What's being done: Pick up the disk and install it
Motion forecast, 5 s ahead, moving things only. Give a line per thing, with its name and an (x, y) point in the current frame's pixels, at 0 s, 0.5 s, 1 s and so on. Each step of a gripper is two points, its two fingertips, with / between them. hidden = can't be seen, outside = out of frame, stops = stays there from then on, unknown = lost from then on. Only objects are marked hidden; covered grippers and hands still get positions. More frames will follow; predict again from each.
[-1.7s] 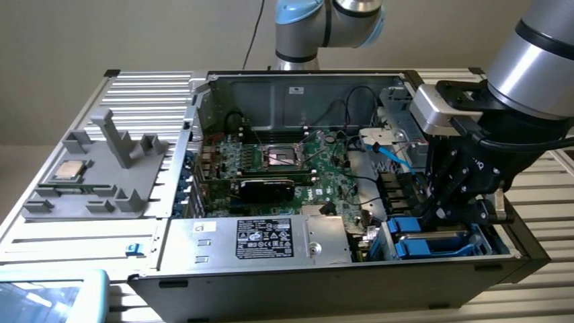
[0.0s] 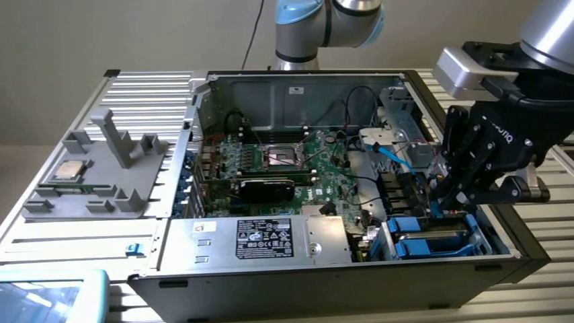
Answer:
gripper: (444, 196)/(449, 206) (449, 188)/(455, 198) stops

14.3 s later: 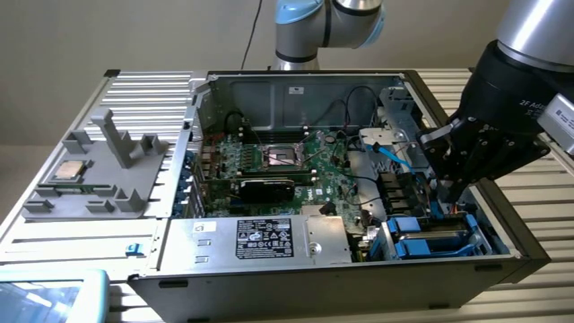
gripper: (447, 195)/(447, 195) (447, 195)/(447, 195) (446, 197)/(447, 197) (445, 201)/(446, 201) (443, 205)/(443, 205) (440, 209)/(441, 209) (438, 212)/(439, 212) (437, 212)/(437, 212) (436, 212)/(437, 212) (441, 208)/(442, 208) (453, 211)/(454, 211)

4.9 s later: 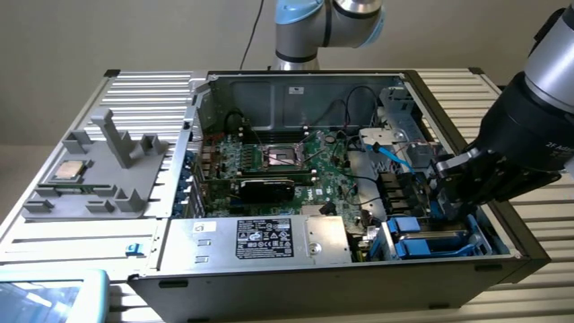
gripper: (451, 211)/(451, 211) (458, 212)/(459, 212) (458, 213)/(458, 213) (456, 215)/(456, 215) (454, 217)/(455, 217) (454, 217)/(454, 217) (455, 216)/(456, 216) (463, 205)/(464, 205) (462, 189)/(463, 189) (457, 177)/(458, 177) (456, 175)/(457, 175)

